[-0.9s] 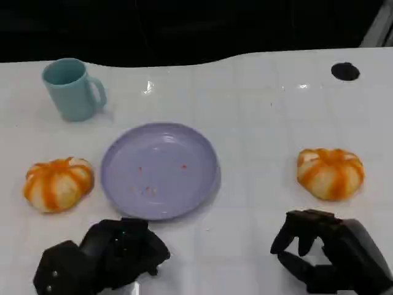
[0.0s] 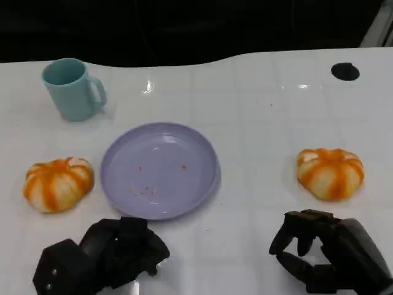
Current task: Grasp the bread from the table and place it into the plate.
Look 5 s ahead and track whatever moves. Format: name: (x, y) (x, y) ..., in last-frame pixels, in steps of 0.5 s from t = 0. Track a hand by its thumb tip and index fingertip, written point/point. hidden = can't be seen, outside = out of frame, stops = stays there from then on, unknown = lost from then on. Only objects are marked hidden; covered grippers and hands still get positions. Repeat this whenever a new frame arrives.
orange-striped bread roll: (330, 174) (330, 174) (330, 174) (330, 174) (330, 174) (330, 174) (330, 174) (330, 174) (325, 172) (317, 165) (279, 153)
right black robot hand: (278, 255)/(271, 253) (279, 249)/(266, 240) (285, 238)/(270, 176) (311, 226)/(283, 151) (317, 208)/(288, 138) (327, 201)/(299, 137) (335, 202)/(309, 146) (334, 202)/(310, 154) (324, 194)/(308, 157) (316, 186)/(300, 154) (282, 181)/(264, 144)

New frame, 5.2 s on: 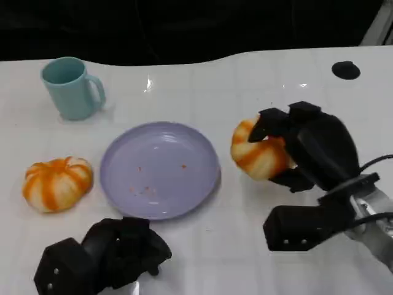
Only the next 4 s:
orange-striped bread roll: (263, 149) (219, 154) (184, 162) (168, 177) (162, 187) stops
left black robot hand: (155, 273)/(171, 255) (156, 275)/(172, 256) (158, 278)/(174, 259) (159, 278)/(175, 258) (159, 276)/(175, 257) (159, 278)/(176, 260) (160, 280)/(176, 261) (158, 280)/(176, 260) (154, 283)/(172, 261)
right black robot hand: (268, 178)/(250, 140) (227, 181)/(204, 143) (195, 189)/(168, 149) (187, 198)/(157, 148) (203, 204)/(174, 146) (232, 214)/(205, 162) (275, 235)/(260, 234) (289, 258)/(276, 259) (289, 252)/(278, 253)

